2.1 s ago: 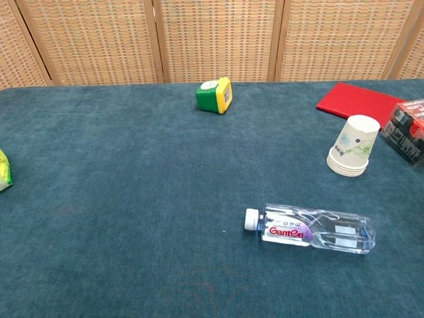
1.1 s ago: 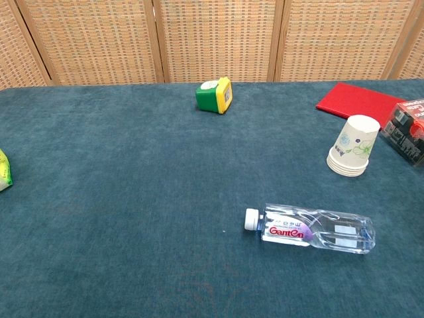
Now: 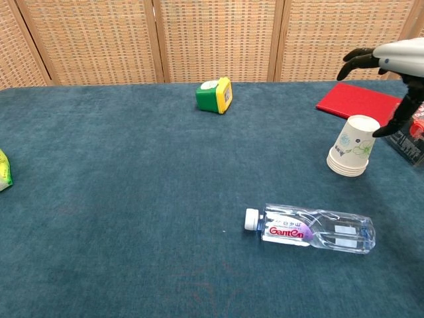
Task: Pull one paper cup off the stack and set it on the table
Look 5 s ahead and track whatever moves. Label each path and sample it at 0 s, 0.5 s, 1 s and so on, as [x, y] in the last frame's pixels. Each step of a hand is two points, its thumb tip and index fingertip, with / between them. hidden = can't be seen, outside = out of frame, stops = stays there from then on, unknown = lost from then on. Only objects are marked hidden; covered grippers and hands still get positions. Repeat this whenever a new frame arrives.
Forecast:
stack of white paper cups: [353, 145] [353, 145] [353, 145] [352, 144] [343, 133] [318, 103] [281, 70] [226, 66] [207, 68] [206, 64] [208, 62]
single white paper cup: [351, 150] [351, 150] [351, 150] [350, 149] [340, 138] [313, 108] [274, 73] [219, 70] [201, 71] [200, 68] [202, 65]
left robot hand: outside outside outside outside outside outside outside outside outside [50, 123]/[55, 81] [93, 93]/[98, 75]
right robot hand: [374, 135]/[339, 79] [371, 148]/[340, 101] [364, 154]/[340, 116] [359, 153]/[343, 125] [348, 142]/[339, 116] [322, 108]/[320, 81] [285, 69]/[290, 41] [229, 64]/[237, 36] [208, 65]/[218, 38] [206, 62]/[217, 34] [207, 58]/[218, 32]

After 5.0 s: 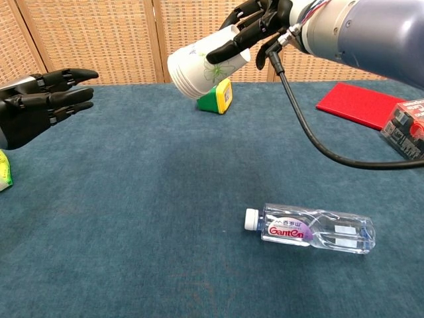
stack of white paper cups: [208, 62] [205, 65] [207, 68] [208, 70] [210, 74] [212, 79] [211, 82] [213, 84] [224, 79] [248, 75] [281, 83]
single white paper cup: [202, 65] [199, 68] [201, 72] [202, 74] [204, 77] [206, 82] [205, 85] [204, 88] [194, 95] [190, 130] [201, 155]
left robot hand: [93, 93]/[98, 75] [121, 88]/[123, 76] [143, 90]/[146, 79] [160, 93]/[163, 82] [172, 93]/[174, 83] [177, 93]/[179, 84] [180, 93]/[179, 86] [179, 96]/[177, 88] [167, 99]/[161, 92] [143, 92]/[130, 89] [118, 84]/[103, 80]
right robot hand: [207, 58]/[218, 32] [204, 62]/[215, 35] [207, 65]/[217, 38] [207, 68]/[218, 40] [209, 71]/[219, 44] [212, 76]/[221, 49] [212, 80]/[221, 52] [214, 82]/[222, 56] [223, 79]/[230, 54] [246, 76]/[253, 49] [280, 86]/[285, 58]

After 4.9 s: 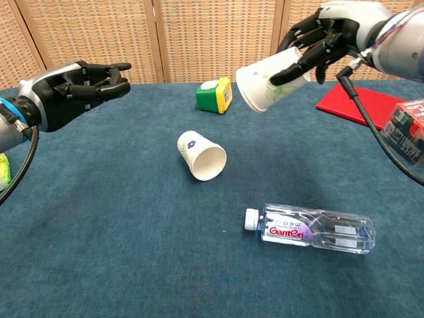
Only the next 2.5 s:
stack of white paper cups: [272, 79] [317, 99] [356, 121] [389, 148] [400, 169] [392, 175]
left robot hand: [129, 87]/[115, 83] [75, 72]/[59, 68] [34, 76]/[33, 68] outside outside outside
right robot hand: [271, 81]/[277, 54] [316, 106]/[317, 77] [356, 130]/[353, 102] [390, 158]/[382, 130] [404, 180]/[390, 152] [414, 169]/[391, 129]

